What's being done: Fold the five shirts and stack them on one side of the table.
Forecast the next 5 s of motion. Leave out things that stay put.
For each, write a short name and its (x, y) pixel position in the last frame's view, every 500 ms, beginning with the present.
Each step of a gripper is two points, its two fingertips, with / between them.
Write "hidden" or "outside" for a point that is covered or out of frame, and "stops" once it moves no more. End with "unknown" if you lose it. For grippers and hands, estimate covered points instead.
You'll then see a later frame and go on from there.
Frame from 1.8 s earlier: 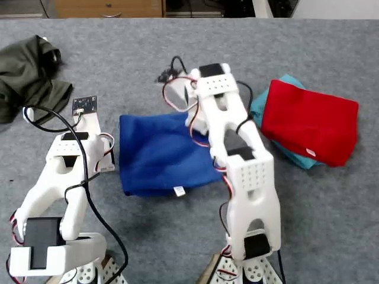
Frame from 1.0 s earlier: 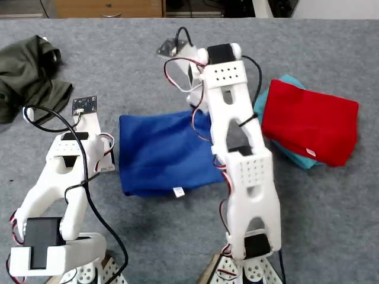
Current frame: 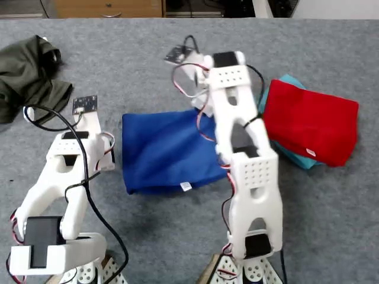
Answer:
folded blue shirt: (173, 150) (173, 150) (172, 150) (169, 149) (168, 149) stops
left gripper: (94, 160)/(101, 160) (115, 138)/(122, 139) (126, 124)/(132, 125) (123, 123)/(128, 124) (120, 124)/(127, 125) (124, 150)/(130, 151) (120, 120)/(127, 121) (117, 121)/(123, 121) (115, 118)/(123, 119) (91, 131)/(102, 129) (75, 148)/(85, 146)
right gripper: (210, 115)/(215, 112) (214, 125)/(219, 122) (218, 141)/(223, 138) (217, 144)/(222, 141) (210, 114)/(216, 111) (213, 114)/(218, 111) (207, 111)/(213, 108) (211, 156)/(217, 153) (217, 148)/(222, 145) (221, 171)/(227, 167) (212, 169)/(223, 158)

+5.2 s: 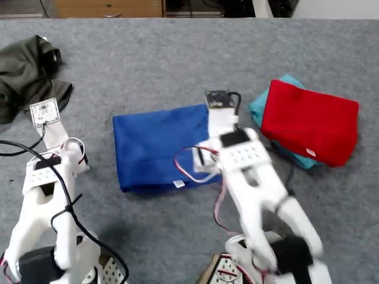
folded blue shirt: (165, 149) (165, 149) (165, 148) (175, 141) (232, 116) (279, 98) (292, 106) (305, 114) (312, 125) stops
left gripper: (70, 157)/(79, 155) (71, 157)/(80, 156) (72, 158)/(81, 156) (72, 158)/(81, 156) (72, 158)/(81, 156) (72, 158)/(81, 156) (72, 158)/(81, 156) (72, 158)/(81, 156) (72, 158)/(81, 156) (5, 111)/(18, 106) (0, 107)/(14, 97)
right gripper: (205, 161)/(219, 146) (198, 154)/(213, 143) (194, 147)/(206, 140) (207, 136)/(212, 134) (261, 108)/(266, 107) (308, 88)/(313, 88) (325, 100)/(330, 101) (343, 112)/(348, 114) (346, 112)/(360, 109) (326, 96)/(340, 92) (288, 95)/(301, 91)

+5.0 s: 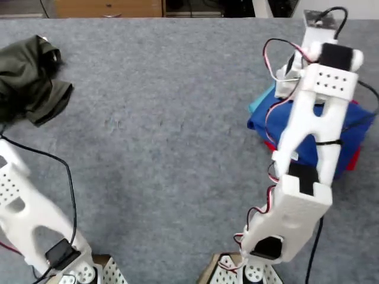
dark olive shirt: (28, 80) (28, 80) (32, 80) (58, 72) (126, 111) (151, 142) (152, 145) (150, 146) (155, 145) (180, 136) (194, 146)
left gripper: (0, 107)/(14, 97) (0, 96)/(11, 88) (14, 71)/(18, 69) (64, 40)/(69, 39) (133, 71)/(139, 72) (107, 126)/(140, 128) (62, 157)/(108, 155) (43, 179)/(78, 170) (38, 191)/(67, 179) (39, 192)/(69, 180) (43, 190)/(72, 179)
right gripper: (288, 95)/(301, 91) (284, 96)/(296, 92) (284, 96)/(296, 92) (291, 101)/(303, 97) (300, 105)/(313, 101) (280, 103)/(292, 98) (230, 109)/(240, 103) (173, 122)/(179, 118) (164, 121)/(169, 118) (201, 102)/(206, 100) (221, 127)/(227, 124)

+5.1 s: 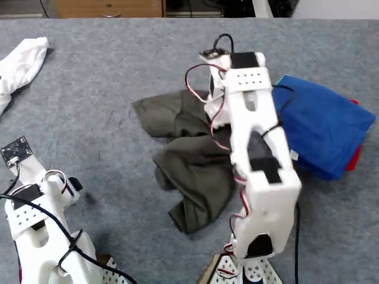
dark olive shirt: (196, 150) (199, 153) (201, 157) (202, 157) (202, 157) (198, 153) (197, 141) (199, 132) (199, 131) (180, 129) (148, 123)
left gripper: (43, 189)/(73, 179) (43, 189)/(73, 179) (43, 189)/(73, 179) (43, 189)/(73, 178) (43, 189)/(73, 178) (54, 182)/(86, 176) (71, 160)/(105, 156) (105, 141)/(138, 134) (137, 132)/(156, 125) (119, 107)/(128, 102) (74, 69)/(81, 66)
right gripper: (224, 134)/(230, 131) (196, 125)/(202, 121) (167, 117)/(175, 111) (155, 119)/(163, 114) (157, 117)/(163, 114) (148, 82)/(154, 79) (164, 28)/(170, 26) (202, 4)/(210, 3) (217, 9)/(225, 8) (213, 17)/(220, 14) (206, 20)/(213, 18)

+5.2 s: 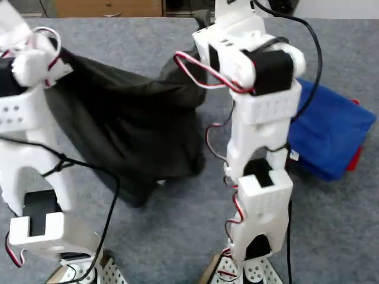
dark olive shirt: (135, 121) (119, 115) (140, 152) (149, 162) (150, 162) (149, 163) (146, 163) (143, 162) (140, 161) (142, 168) (144, 175)
left gripper: (56, 54)/(62, 52) (5, 79)/(13, 78) (10, 142)/(18, 141) (24, 145)/(32, 143) (45, 124)/(54, 121) (57, 116)/(76, 112) (55, 119)/(76, 114) (47, 123)/(61, 119) (39, 127)/(46, 124) (50, 140)/(57, 137) (61, 153)/(68, 151)
right gripper: (203, 22)/(210, 20) (235, 31)/(247, 28) (264, 71)/(280, 69) (249, 74)/(266, 71) (186, 59)/(195, 56) (164, 61)/(173, 59) (170, 78)/(181, 75) (179, 96)/(187, 93) (188, 115)/(194, 111) (203, 131)/(209, 128) (217, 147)/(223, 144)

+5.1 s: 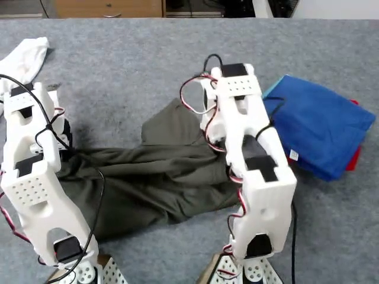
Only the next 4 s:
dark olive shirt: (144, 176) (144, 176) (144, 176) (144, 175) (144, 174) (145, 171) (146, 168) stops
left gripper: (63, 156)/(70, 153) (62, 155)/(69, 153) (61, 154)/(68, 152) (61, 153)/(68, 151) (61, 152)/(68, 150) (49, 143)/(65, 139) (35, 131)/(62, 125) (42, 129)/(67, 123) (63, 133)/(77, 129)
right gripper: (220, 150)/(226, 147) (193, 123)/(199, 119) (177, 105)/(183, 101) (178, 102)/(184, 99) (180, 99)/(185, 96) (195, 98)/(199, 96) (212, 99)/(217, 97) (219, 100)/(224, 98) (220, 101)/(224, 99)

